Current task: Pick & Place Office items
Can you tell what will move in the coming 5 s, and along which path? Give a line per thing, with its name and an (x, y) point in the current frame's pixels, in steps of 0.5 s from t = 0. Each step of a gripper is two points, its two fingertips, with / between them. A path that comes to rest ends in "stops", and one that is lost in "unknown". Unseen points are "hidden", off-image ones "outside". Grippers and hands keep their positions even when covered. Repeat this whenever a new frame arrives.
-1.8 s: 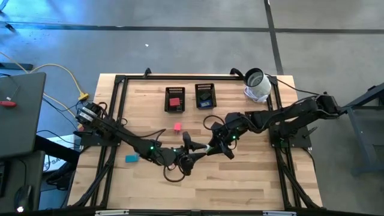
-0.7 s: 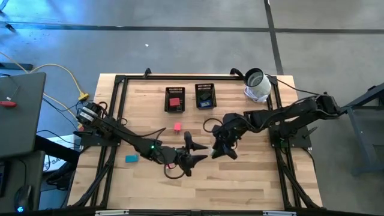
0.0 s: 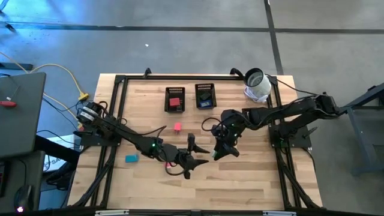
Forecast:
pale green eraser: (214, 154) (213, 158) (212, 161) (209, 159) (209, 159) (209, 158) (205, 152) (194, 135) (185, 116) hidden hidden
robot's left gripper: (210, 152)/(209, 160) (213, 153)/(211, 162) (213, 157)/(211, 165) (212, 155)/(210, 163) (212, 154)/(211, 162) (212, 156)/(210, 161) (206, 150)/(205, 155) (193, 133)/(194, 137) (184, 113)/(185, 117) (178, 100)/(179, 104) (176, 98)/(177, 102)
robot's right gripper: (215, 160)/(214, 157) (214, 163)/(213, 160) (212, 164)/(211, 162) (209, 164)/(208, 161) (210, 164)/(208, 161) (208, 162)/(207, 159) (206, 151)/(204, 147) (210, 141)/(209, 136) (212, 141)/(213, 134) (215, 143)/(216, 136) (215, 145)/(216, 138)

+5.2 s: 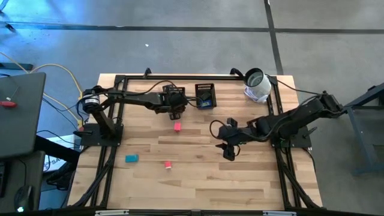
robot's left gripper: (176, 97)/(177, 101) (174, 93)/(175, 100) (173, 97)/(175, 106) (170, 95)/(171, 101) (173, 116)/(175, 123) (171, 126)/(175, 135) (171, 123)/(175, 133) (173, 124)/(176, 134) (172, 122)/(174, 131) (173, 121)/(173, 131) (177, 119)/(177, 128)
robot's right gripper: (216, 146)/(217, 138) (216, 146)/(217, 139) (216, 146)/(217, 139) (216, 146)/(217, 139) (215, 144)/(216, 137) (206, 139)/(207, 132) (206, 138)/(206, 130) (206, 138)/(206, 131) (208, 140)/(208, 133) stops

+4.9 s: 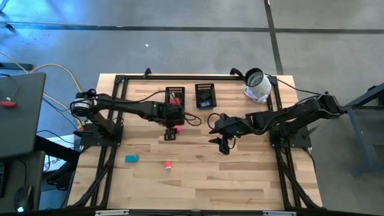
pink block: (178, 127) (178, 127) (178, 127) (177, 127) (177, 127) (176, 126) (176, 115) (181, 120) (184, 123) (187, 126) (190, 128)
robot's left gripper: (177, 119)/(177, 128) (176, 121)/(176, 130) (178, 121)/(178, 130) (177, 123)/(177, 132) (177, 125)/(177, 131) (175, 123)/(175, 128) (175, 114)/(176, 120) (181, 119)/(182, 125) (184, 122)/(185, 128) (186, 124)/(187, 130) (190, 126)/(191, 132)
robot's right gripper: (209, 141)/(209, 134) (211, 139)/(212, 133) (211, 140)/(212, 133) (211, 141)/(212, 134) (211, 141)/(212, 134) (211, 139)/(212, 132) (206, 139)/(207, 133) (199, 135)/(199, 130) (195, 134)/(194, 129) (194, 131)/(194, 125) (194, 130)/(193, 122)

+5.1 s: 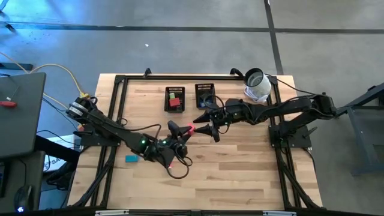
pink block: (191, 129) (193, 128) (196, 125) (195, 125) (194, 119) (191, 111) (182, 105) (181, 97) (178, 101) (177, 102) (175, 105)
robot's left gripper: (191, 127)/(192, 132) (193, 126)/(194, 131) (195, 124)/(196, 129) (195, 123)/(196, 129) (190, 117)/(192, 125) (179, 120)/(184, 127) (183, 135)/(186, 145) (185, 142)/(187, 152) (187, 144)/(188, 154) stops
robot's right gripper: (194, 130)/(193, 123) (194, 130)/(193, 123) (194, 130)/(193, 123) (194, 129)/(193, 124) (193, 127)/(193, 121) (192, 114)/(192, 109) (180, 110)/(181, 105) (181, 100)/(182, 96) (175, 104)/(177, 101) (178, 107)/(180, 103) (177, 107)/(179, 103)

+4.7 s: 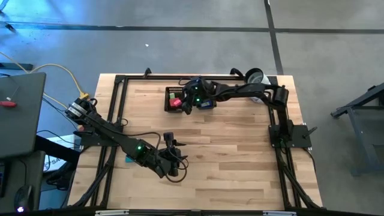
pink block: (178, 103) (173, 106) stops
robot's left gripper: (186, 145)/(188, 155) (186, 146)/(187, 156) (185, 146)/(187, 156) (179, 141)/(180, 150) (170, 136)/(173, 145) (166, 141)/(168, 150) (163, 157)/(163, 167) (167, 161)/(168, 170) (167, 161)/(167, 170) (170, 162)/(170, 171) (170, 162)/(170, 172)
robot's right gripper: (177, 106)/(179, 103) (174, 105)/(176, 100) (173, 105)/(177, 99) (179, 110)/(180, 102) (194, 129)/(196, 118) (201, 140)/(202, 128) (197, 148)/(198, 136) (199, 150)/(200, 138) stops

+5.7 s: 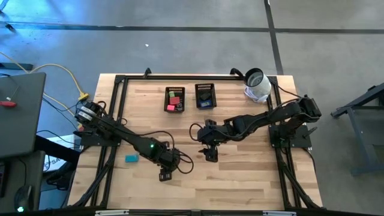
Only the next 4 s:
robot's left gripper: (171, 160)/(172, 169) (170, 161)/(171, 172) (170, 161)/(171, 172) (168, 162)/(169, 173) (169, 163)/(170, 171) (170, 164)/(170, 170) (171, 153)/(172, 159) (172, 140)/(173, 146) (175, 131)/(176, 136)
robot's right gripper: (199, 152)/(200, 140) (200, 152)/(200, 140) (200, 152)/(200, 140) (200, 153)/(200, 141) (200, 153)/(200, 141) (200, 153)/(200, 141) (198, 153)/(198, 141) (190, 151)/(190, 139) (184, 144)/(185, 132)

